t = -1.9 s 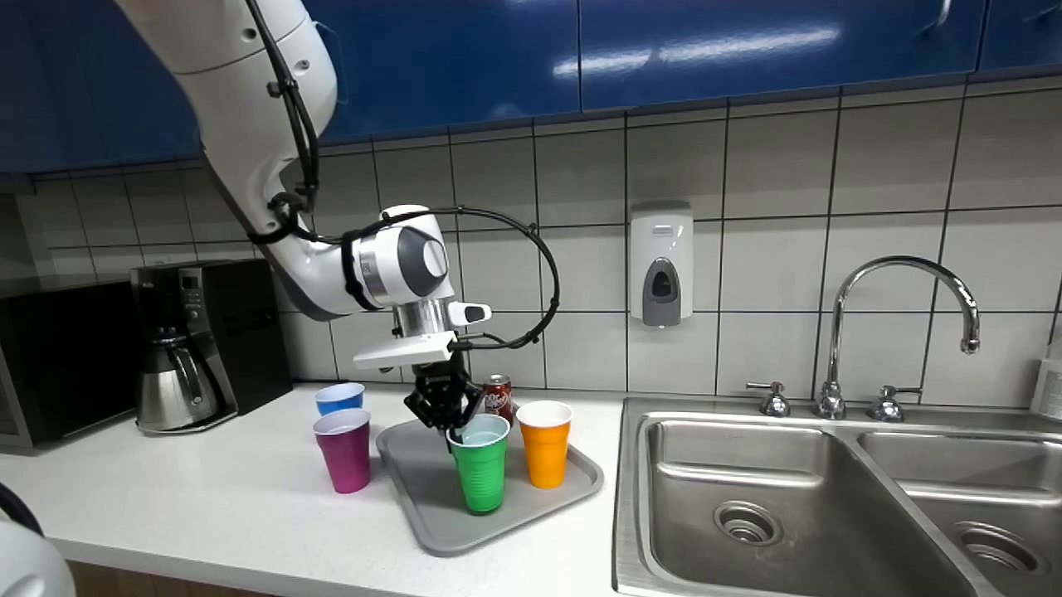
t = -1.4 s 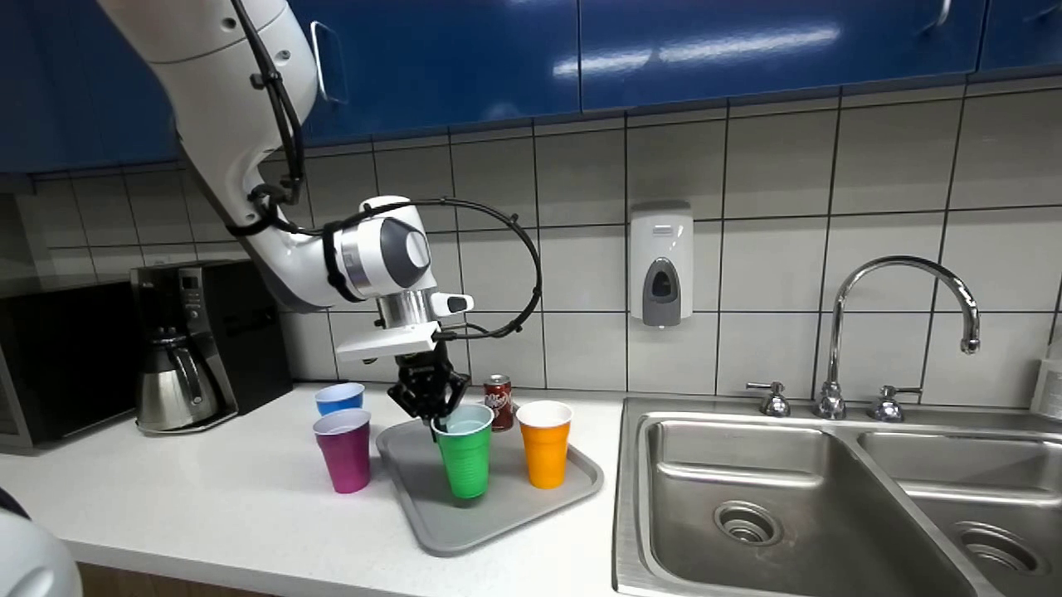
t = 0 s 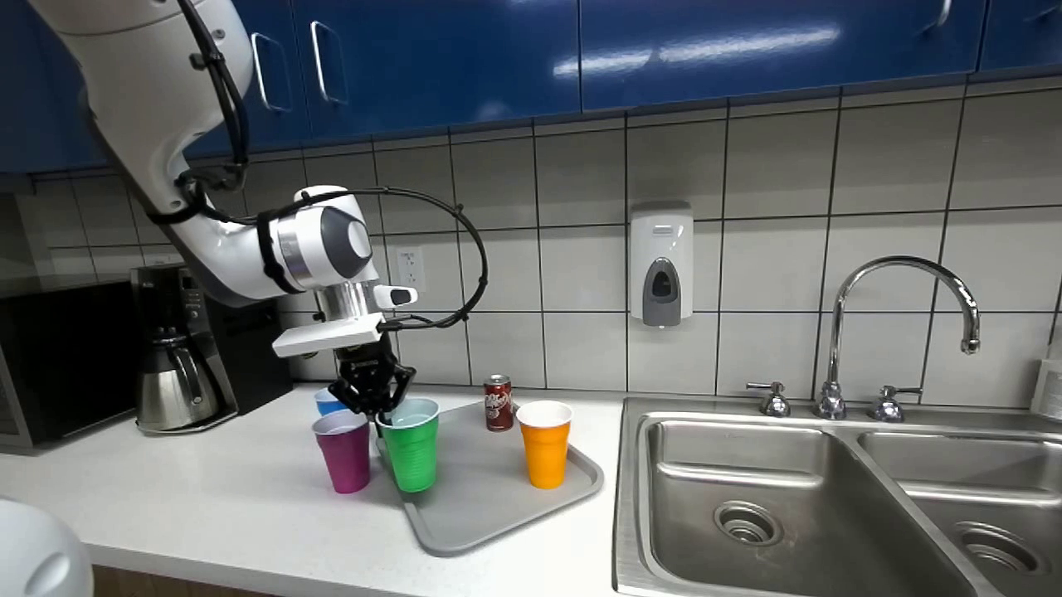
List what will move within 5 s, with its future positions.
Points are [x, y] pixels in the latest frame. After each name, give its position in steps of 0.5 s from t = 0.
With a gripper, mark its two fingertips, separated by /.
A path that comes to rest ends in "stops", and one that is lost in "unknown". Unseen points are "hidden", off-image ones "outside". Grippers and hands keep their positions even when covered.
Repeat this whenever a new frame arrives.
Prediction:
green plastic cup: [410, 444] [394, 448] [381, 451] [374, 457] [369, 464] [365, 472] stops
gripper: [389, 434]/[387, 434] [372, 437]/[371, 437] [358, 440]/[357, 440] [349, 446]/[347, 447] [343, 454]/[342, 454] [341, 460]/[339, 460] [355, 455]/[322, 462] [367, 443]/[309, 454] [366, 427]/[309, 437] [374, 409]/[318, 418] [398, 397]/[345, 404]

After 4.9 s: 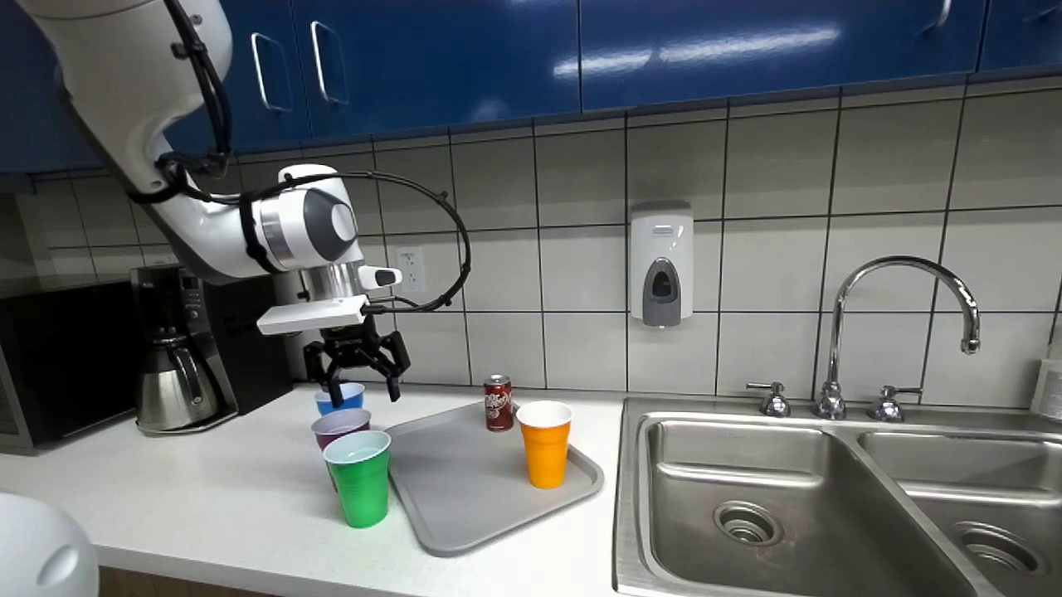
gripper: [395, 398]/[341, 406] [420, 390]/[369, 396] [443, 391]/[394, 396] [464, 389]/[416, 393] [483, 392]/[436, 395] [505, 396]/[458, 399] [525, 403]/[478, 405] [538, 412]/[492, 414] [544, 426]/[505, 427] [532, 431]/[520, 432] [527, 429]/[526, 429]

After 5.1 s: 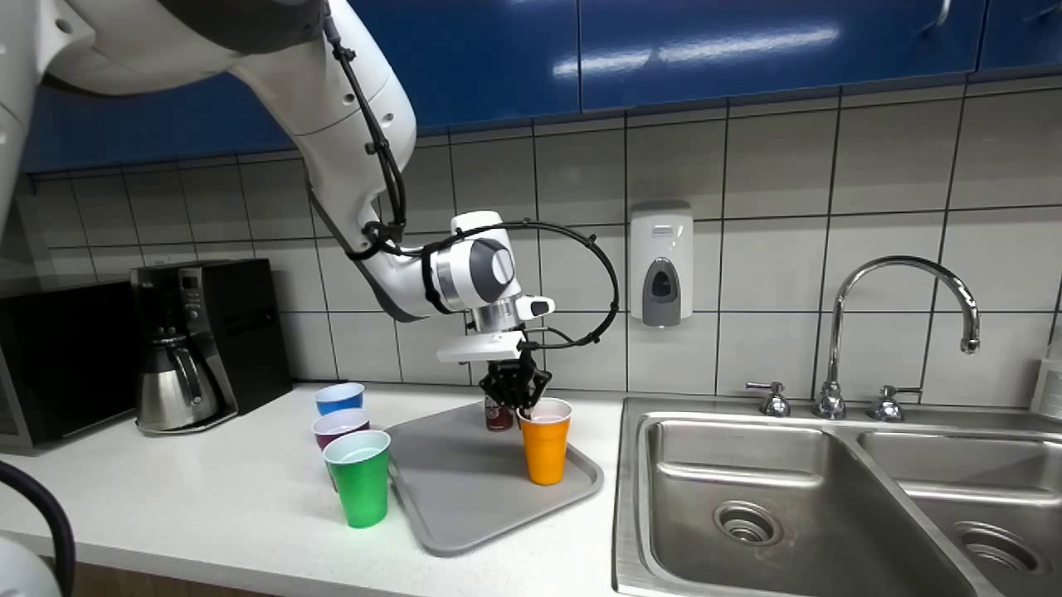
orange plastic cup: [544, 439] [547, 428] [550, 415] [556, 405] [567, 400] [576, 403] [583, 405] stops
gripper: [527, 428]/[526, 428] [529, 417]/[528, 417] [533, 404]/[532, 404] [539, 395]/[538, 396] [551, 390]/[550, 391] [562, 391]/[561, 391] [567, 397]/[565, 397] [579, 390]/[556, 392] [586, 379]/[546, 382] [575, 366]/[535, 370] [547, 361]/[507, 365]

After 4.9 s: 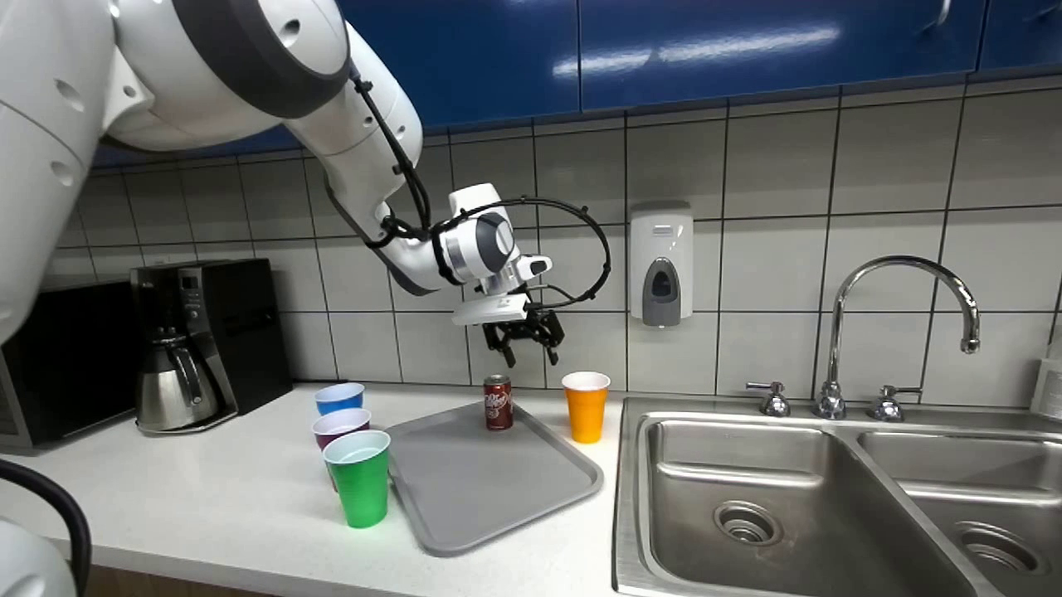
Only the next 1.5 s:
gripper: [555, 362]/[515, 367] [530, 355]/[488, 359] [506, 347]/[463, 352] [475, 341]/[431, 346]

